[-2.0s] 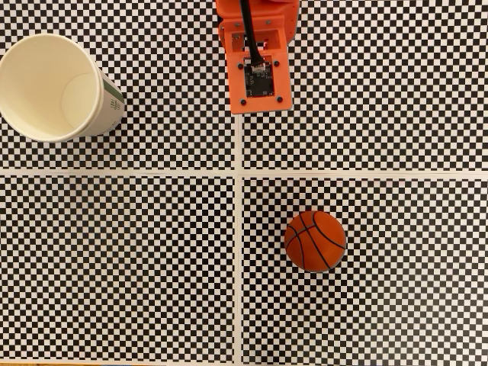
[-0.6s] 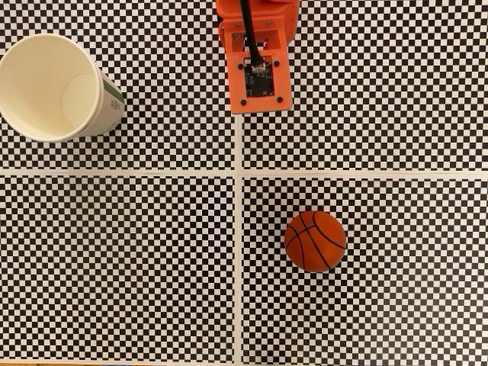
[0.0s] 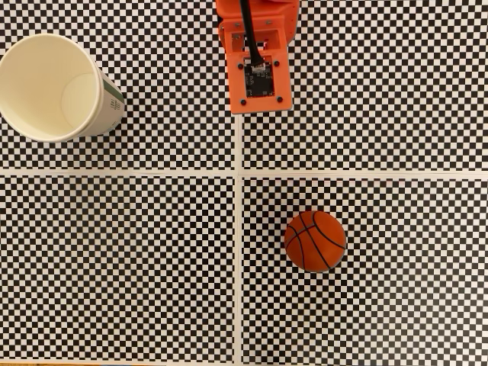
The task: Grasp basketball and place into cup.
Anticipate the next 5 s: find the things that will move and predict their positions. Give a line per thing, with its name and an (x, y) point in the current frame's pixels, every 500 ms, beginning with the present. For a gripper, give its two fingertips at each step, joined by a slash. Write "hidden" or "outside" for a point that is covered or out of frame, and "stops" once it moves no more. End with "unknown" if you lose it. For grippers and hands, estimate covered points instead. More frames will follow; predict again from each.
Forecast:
orange gripper: (250, 79)/(259, 79) (253, 82)/(262, 82) (250, 81)/(262, 81) (276, 175)/(293, 175) (279, 250)/(345, 238) (260, 247)/(363, 242) (248, 240)/(357, 241) (255, 242)/(367, 247) (259, 231)/(359, 240) (260, 237)/(359, 245) (258, 236)/(353, 246)

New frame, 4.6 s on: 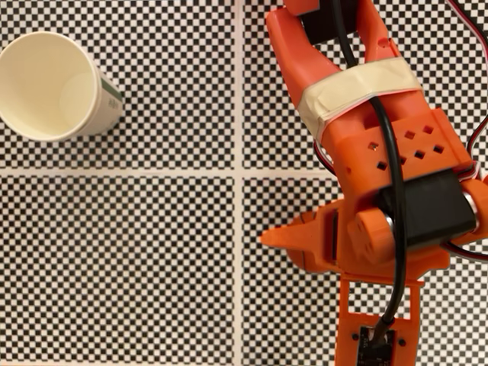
small orange basketball: (315, 241) (312, 241) (310, 240) (307, 240) (313, 241) (314, 238) (314, 234) (253, 188) (146, 123) (75, 86) (42, 79)
orange gripper: (260, 239)/(360, 246) (257, 236)/(352, 247) (254, 233)/(344, 247) (252, 230)/(335, 247) (279, 233)/(334, 246) (288, 232)/(335, 243) (285, 228)/(336, 238) (223, 183)/(281, 195) (115, 114)/(178, 133) (46, 72)/(105, 99) (23, 64)/(68, 94)

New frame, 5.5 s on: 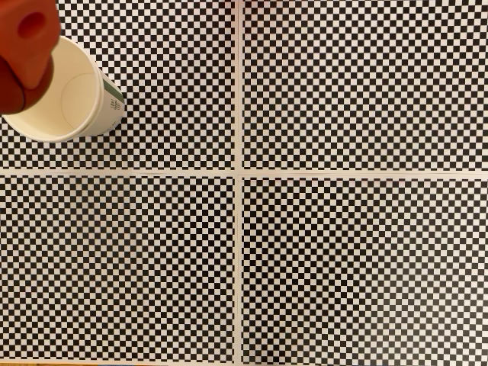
small orange basketball: (10, 72) (4, 75) (18, 78) (19, 77) (18, 75) (38, 83) (71, 99) stops
orange gripper: (0, 56)/(30, 88) (0, 59)/(23, 92) (0, 61)/(40, 95) (0, 61)/(46, 98) (0, 60)/(48, 100) (0, 65)/(55, 102) (0, 75)/(67, 106) (85, 75)/(167, 111) (197, 24)/(296, 28) (209, 33)/(286, 35) (222, 42)/(276, 42)

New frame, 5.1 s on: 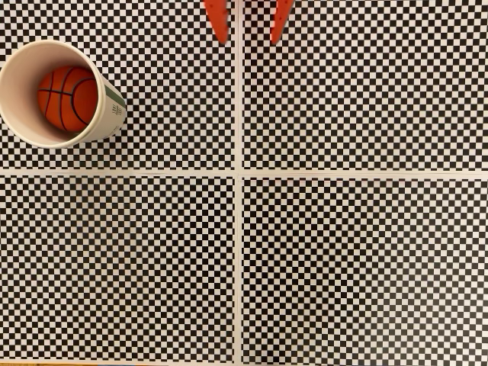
orange gripper: (224, 43)/(274, 43) (235, 89)/(266, 90) (242, 114)/(261, 116) (244, 109)/(260, 111) (245, 105)/(258, 106) (247, 89)/(257, 90) (247, 81)/(257, 83) stops

